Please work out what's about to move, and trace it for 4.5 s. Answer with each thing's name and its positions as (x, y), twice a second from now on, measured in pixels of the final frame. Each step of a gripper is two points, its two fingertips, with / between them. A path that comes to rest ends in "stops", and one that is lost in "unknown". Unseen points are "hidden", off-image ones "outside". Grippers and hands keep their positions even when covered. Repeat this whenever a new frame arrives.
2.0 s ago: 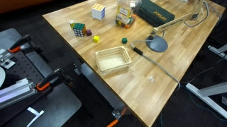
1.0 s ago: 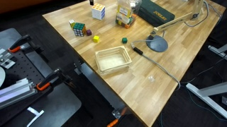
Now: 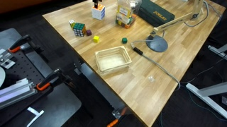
white Rubik's cube: (99, 12) (99, 12) (99, 12) (100, 14) (101, 15) (102, 16) (103, 18) (107, 19) (108, 24) (108, 27)
black robot gripper: (96, 8)/(101, 1) (95, 10)/(100, 3) (94, 13)/(99, 5) (94, 14)/(100, 6) (94, 15)/(101, 6) (94, 17)/(102, 7) (95, 18)/(104, 8) (99, 19)/(109, 10) (100, 22)/(112, 15) (99, 23)/(111, 17)

